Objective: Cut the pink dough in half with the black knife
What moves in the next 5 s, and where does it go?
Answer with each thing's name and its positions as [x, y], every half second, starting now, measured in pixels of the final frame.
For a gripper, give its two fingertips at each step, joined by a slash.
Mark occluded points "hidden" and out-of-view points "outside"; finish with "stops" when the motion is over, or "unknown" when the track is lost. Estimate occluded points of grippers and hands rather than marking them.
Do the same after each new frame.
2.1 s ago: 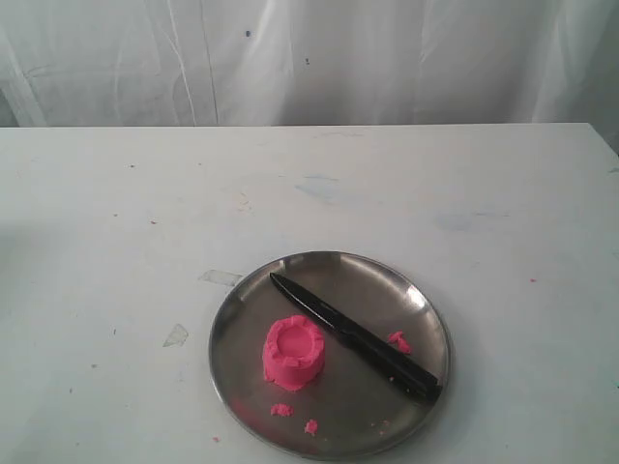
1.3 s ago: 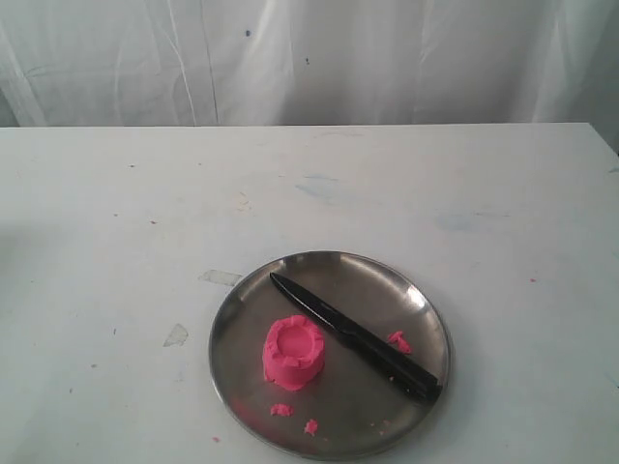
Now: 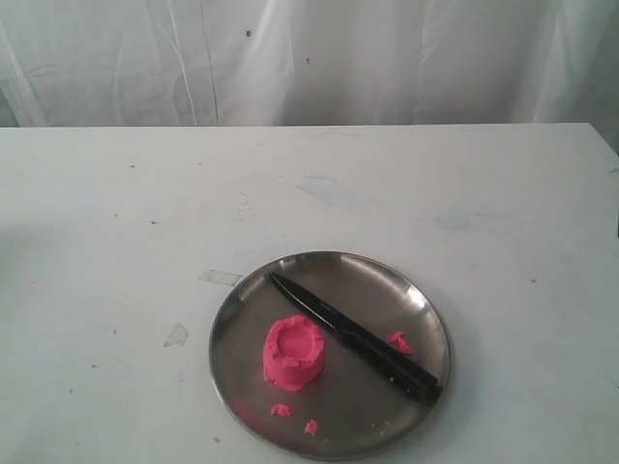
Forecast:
black knife: [358, 338] [358, 338] [358, 338] [356, 338] [355, 336] [358, 335] [352, 317] [387, 344] [405, 357] [413, 362] [413, 362]
robot's right gripper: outside [428, 275]/[428, 275] [390, 335]/[421, 313] [389, 370]/[420, 349] [391, 392]/[422, 372] [398, 388]/[416, 376] [394, 357]/[411, 344] [475, 430]/[496, 416] [457, 418]/[488, 399] [448, 370]/[480, 353] [506, 347]/[544, 345]

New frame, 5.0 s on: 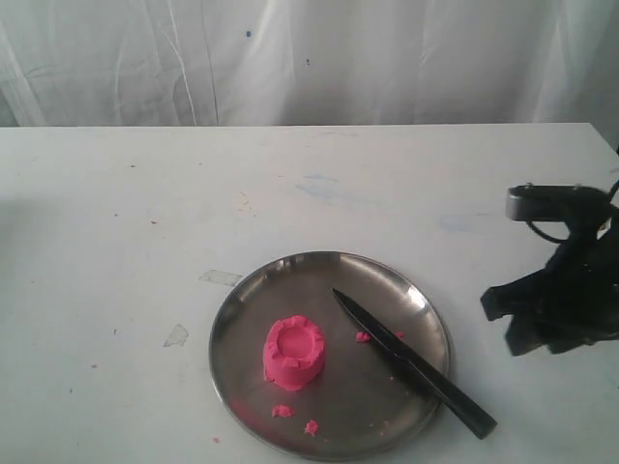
black knife: [413, 362] [413, 362] [413, 362] [413, 362] [413, 362] [417, 359] [423, 351] [420, 303] [425, 199] [427, 178] [428, 178]
robot's right gripper: [506, 347]/[544, 345] [436, 333]/[464, 327] [436, 413]/[475, 410] [431, 429]/[470, 427] [430, 427]/[468, 425] [434, 422]/[462, 420] [439, 429]/[455, 429] [433, 377]/[447, 375] [456, 261]/[473, 249] [449, 281]/[467, 273] [449, 266]/[467, 258]

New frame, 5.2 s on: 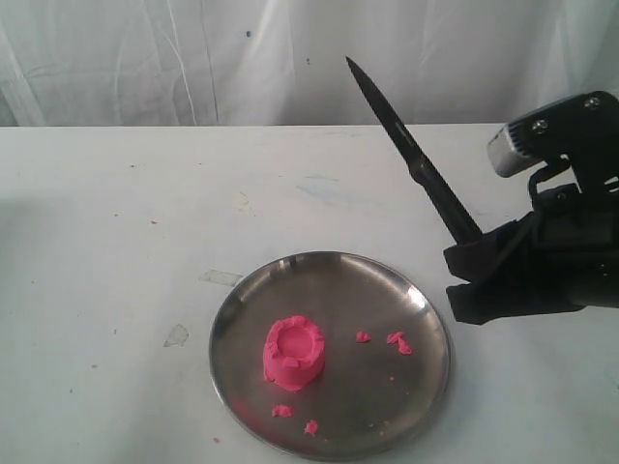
black knife: [428, 178] [430, 188] [420, 252] [410, 265] [406, 257] [408, 259] [397, 287] [377, 329] [371, 347] stops
pink dough: [293, 353] [293, 353] [293, 353] [293, 353] [304, 353] [316, 348] stops
robot's left gripper: outside [120, 243]/[123, 247] [206, 354]/[206, 360] [252, 341]/[253, 345] [261, 358]/[262, 362] [289, 359]/[290, 362] [253, 260]/[255, 264] [273, 274]/[275, 277] [273, 279]/[275, 282] [279, 292]/[281, 295] [300, 312]/[302, 315]
robot's right gripper: [449, 260]/[467, 252] [464, 270]/[481, 259] [465, 363]/[481, 352] [434, 328]/[449, 320] [432, 324]/[448, 317] [432, 324]/[448, 317] [438, 357]/[453, 347] [416, 393]/[427, 381] [412, 404]/[422, 390] [420, 406]/[429, 391] [419, 403]/[428, 388]

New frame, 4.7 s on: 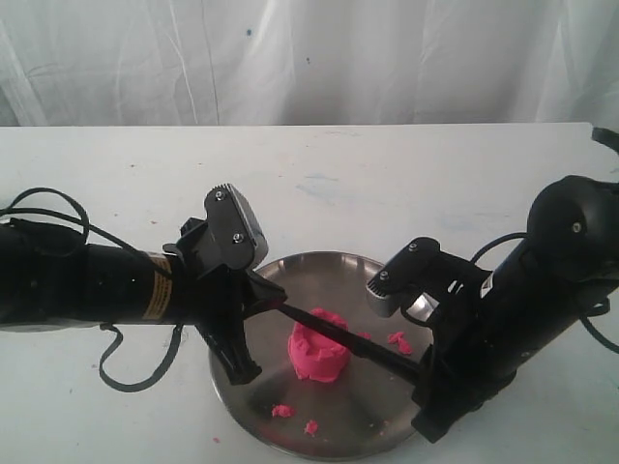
robot's left gripper: [280, 298]/[281, 301] [301, 313]/[302, 317] [297, 302]/[299, 305] [293, 320]/[295, 323] [301, 297]/[303, 301] [297, 297]/[298, 300] [272, 312]/[273, 316] [267, 304]/[269, 308] [296, 277]/[298, 281] [301, 268]/[303, 271] [291, 285]/[293, 288]

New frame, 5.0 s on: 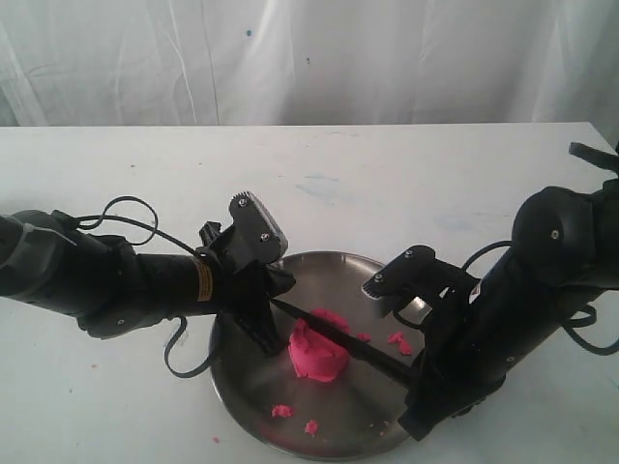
pink dough: [320, 346] [320, 344] [321, 343] [321, 341] [322, 341] [325, 341] [328, 338] [330, 337] [336, 330] stops
robot's left gripper: [291, 285]/[293, 288] [275, 296]/[277, 299] [274, 296]/[276, 299] [273, 297]/[276, 299] [273, 297]/[276, 299] [274, 297]/[276, 299] [274, 297]/[276, 299] [281, 264]/[283, 266] [305, 277]/[307, 280] [308, 283]/[310, 286] [304, 289]/[306, 292]
robot's right gripper: [413, 411]/[424, 397] [411, 404]/[421, 391] [411, 414]/[421, 401] [411, 413]/[421, 400] [406, 409]/[419, 394] [393, 385]/[412, 367] [396, 383]/[408, 371] stops

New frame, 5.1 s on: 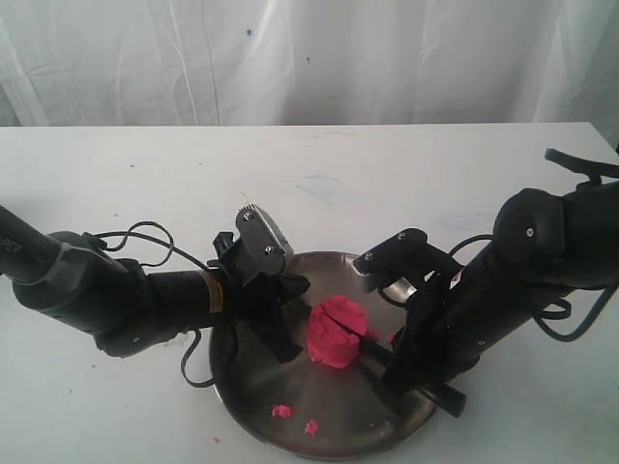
robot's left gripper: [306, 286]/[308, 288] [312, 257]/[314, 260] [299, 302]/[301, 305] [311, 306]/[313, 308] [308, 301]/[310, 303] [221, 233]/[223, 236] [77, 351]/[81, 354] [112, 373]/[115, 375] [132, 348]/[136, 350] [144, 341]/[147, 343] [145, 340]/[148, 342]
robot's right gripper: [394, 379]/[405, 369] [394, 377]/[405, 367] [394, 377]/[405, 367] [398, 382]/[409, 372] [395, 379]/[406, 370] [393, 375]/[404, 365] [391, 378]/[402, 369] [392, 384]/[403, 374] [390, 384]/[401, 375] [388, 384]/[400, 375] [373, 392]/[385, 383]

